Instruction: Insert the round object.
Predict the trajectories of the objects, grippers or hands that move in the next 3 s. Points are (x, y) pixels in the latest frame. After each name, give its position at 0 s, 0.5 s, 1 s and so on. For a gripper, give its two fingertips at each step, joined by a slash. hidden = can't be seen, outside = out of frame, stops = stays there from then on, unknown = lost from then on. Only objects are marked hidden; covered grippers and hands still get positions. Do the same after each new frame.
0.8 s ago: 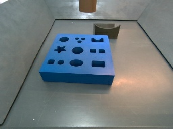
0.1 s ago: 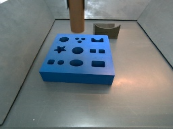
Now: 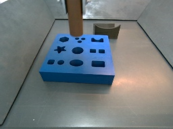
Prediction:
brown cylinder: (75, 17) (74, 30) (73, 39) (78, 39) (76, 38) (76, 38) (78, 40)
gripper: (82, 12)/(68, 12) (79, 28)/(67, 27) (78, 38)/(67, 37) (83, 37)/(72, 36) (81, 36)/(70, 35) (81, 35)/(70, 34) (83, 39)/(73, 38)

